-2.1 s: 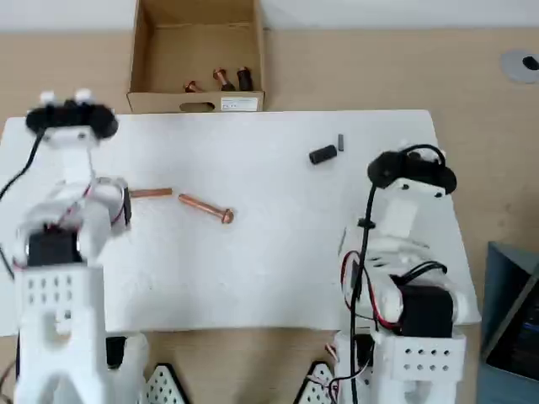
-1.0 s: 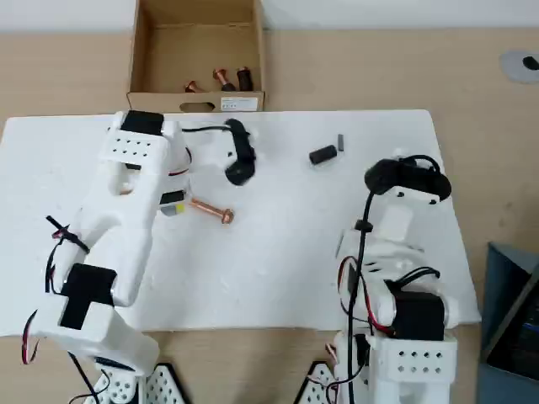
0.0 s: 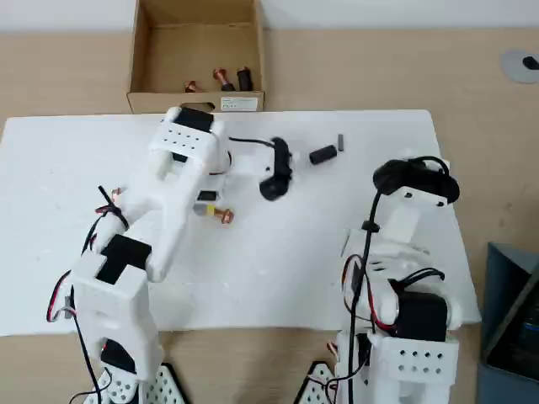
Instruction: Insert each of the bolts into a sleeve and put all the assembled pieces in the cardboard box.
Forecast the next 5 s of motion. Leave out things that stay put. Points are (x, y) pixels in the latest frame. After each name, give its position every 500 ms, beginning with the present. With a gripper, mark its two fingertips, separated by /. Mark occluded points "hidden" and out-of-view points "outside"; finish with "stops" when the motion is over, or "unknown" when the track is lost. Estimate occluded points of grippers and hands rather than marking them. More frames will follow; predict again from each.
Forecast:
copper bolt: (206, 209) (206, 209) (206, 209) hidden hidden hidden (175, 199) (174, 224) (160, 220) (164, 193) (188, 198)
black sleeve: hidden hidden hidden hidden (375, 221) (370, 221) (349, 215) (316, 216) (284, 221) hidden hidden
left gripper: (208, 189)/(211, 211) (215, 201)/(216, 220) (219, 207)/(219, 223) (221, 184)/(223, 197) (227, 133)/(237, 141) (200, 141)/(213, 145) (172, 193)/(187, 198) (164, 213)/(181, 214) (141, 209)/(158, 203) (141, 185)/(161, 176) (165, 190)/(186, 180)
right gripper: (393, 232)/(374, 231) (393, 232)/(374, 231) (393, 232)/(374, 231) (393, 232)/(374, 231) (384, 220)/(365, 221) (379, 219)/(360, 221) (358, 212)/(339, 216) (324, 210)/(305, 216) (281, 213)/(263, 221) (240, 215)/(223, 227) (234, 225)/(218, 239)

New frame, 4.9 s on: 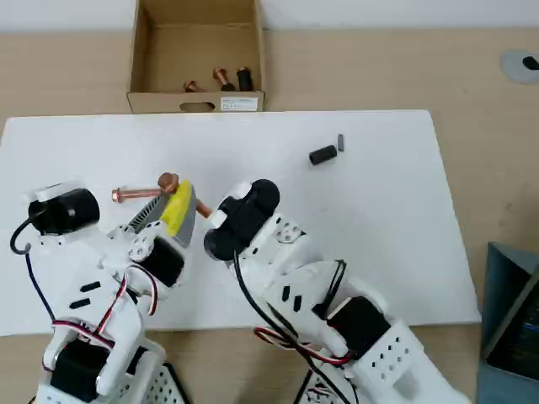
copper bolt: (188, 198) (190, 197) (201, 206) (206, 212) (209, 209) (217, 229) (223, 243) (232, 247) (250, 237) (272, 221) hidden
left gripper: (165, 190)/(186, 181) (165, 188)/(187, 178) (178, 195)/(200, 187) (184, 199)/(207, 193) (189, 197)/(211, 191) (198, 216)/(221, 212) (205, 230)/(227, 227) (207, 229)/(234, 229) (175, 222)/(197, 223) (120, 214)/(129, 214) (127, 240)/(138, 240)
right gripper: (232, 226)/(216, 239) (240, 224)/(223, 240) (242, 226)/(226, 242) (241, 228)/(225, 244) (241, 229)/(225, 245) (239, 229)/(224, 246) (237, 232)/(222, 249) (239, 231)/(224, 248) (255, 224)/(239, 240) (280, 215)/(262, 229) (274, 136)/(256, 148)

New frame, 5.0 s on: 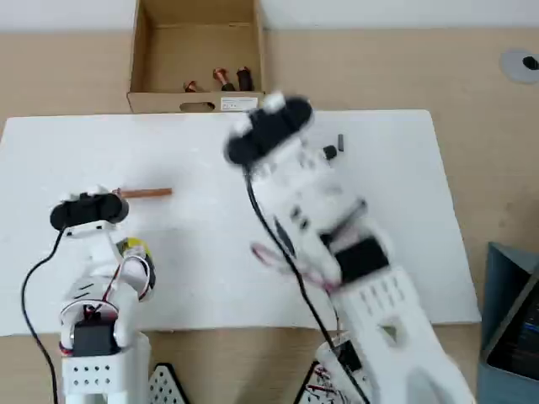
copper bolt: hidden (242, 56) hidden hidden (211, 87) stops
black sleeve: hidden (243, 56) hidden hidden (220, 91) stops
right gripper: (274, 136)/(256, 148) (252, 54)/(236, 64) (241, 66)/(225, 81) (245, 65)/(229, 83) (265, 64)/(250, 84) (305, 76)/(292, 97) (333, 96)/(323, 120) (341, 119)/(333, 145) (338, 135)/(332, 162) (334, 138)/(329, 162) (322, 141)/(319, 164)

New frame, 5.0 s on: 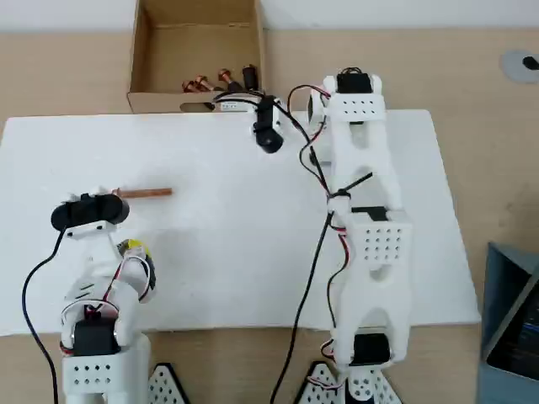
left gripper: (127, 241)/(138, 241) (127, 241)/(138, 241) (127, 241)/(138, 241) (127, 241)/(138, 241) (124, 235)/(135, 235) (122, 230)/(131, 230) (116, 220)/(125, 225) (107, 206)/(118, 219) (99, 193)/(110, 214) (111, 187)/(120, 206) (119, 186)/(126, 203)
right gripper: (322, 141)/(319, 164) (323, 146)/(324, 172) (323, 152)/(322, 173) (323, 154)/(322, 173) (333, 161)/(328, 176) (343, 167)/(334, 180) (356, 178)/(344, 188) (371, 192)/(356, 198) (387, 206)/(369, 208) stops

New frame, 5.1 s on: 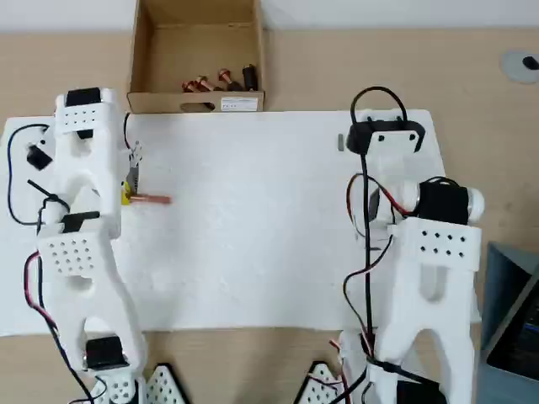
copper bolt: (141, 198) (141, 199) (137, 185) (133, 174) (136, 188) (147, 197) (167, 200) (179, 201) (186, 202) (204, 212) (209, 207)
black sleeve: hidden hidden hidden hidden hidden (355, 213) (290, 212) (259, 219) (245, 229) (240, 230) (239, 229)
left gripper: (120, 188)/(125, 204) (122, 187)/(127, 202) (118, 170)/(123, 185) (115, 157)/(121, 166) (118, 166)/(131, 166) (127, 177)/(144, 171) (142, 191)/(163, 182) (152, 196)/(175, 186) (159, 197)/(183, 187) (178, 203)/(202, 196) (183, 196)/(207, 190)
right gripper: (387, 205)/(369, 206) (387, 204)/(369, 205) (389, 200)/(371, 202) (392, 200)/(374, 204) (393, 208)/(375, 212) (363, 210)/(345, 218) (297, 207)/(280, 219) (266, 211)/(249, 225) (252, 219)/(235, 235) (246, 219)/(230, 237) (245, 218)/(229, 237)

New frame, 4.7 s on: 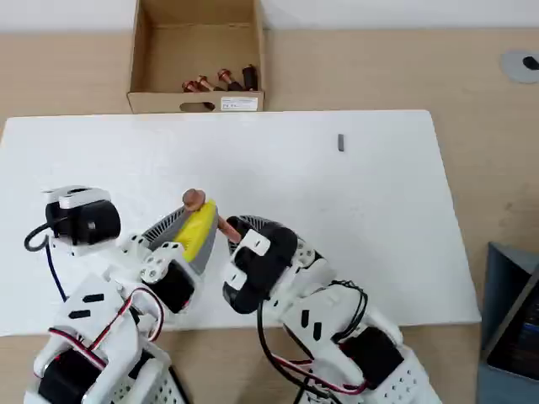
copper bolt: (213, 218) (206, 201) (215, 213) (224, 225) (233, 237) (227, 227) (220, 218) (218, 217) (237, 230) (243, 230) (275, 205)
black sleeve: (239, 229) (239, 230) (239, 231) (240, 231) (240, 232) (239, 231) (238, 230) (236, 230) (238, 229) (243, 227) (276, 205)
left gripper: (188, 207)/(212, 201) (180, 191)/(204, 184) (191, 202)/(214, 196) (201, 213)/(224, 208) (211, 224)/(234, 221) (203, 214)/(227, 212) (194, 207)/(218, 205) (197, 216)/(210, 214) (213, 228)/(220, 228) (163, 211)/(169, 210) (126, 228)/(134, 227)
right gripper: (245, 218)/(230, 237) (245, 218)/(229, 237) (245, 219)/(229, 237) (245, 220)/(229, 238) (244, 221)/(229, 239) (244, 219)/(229, 238) (244, 218)/(229, 237) (243, 220)/(228, 238) (245, 218)/(229, 237) (250, 215)/(233, 234) (283, 192)/(264, 208)

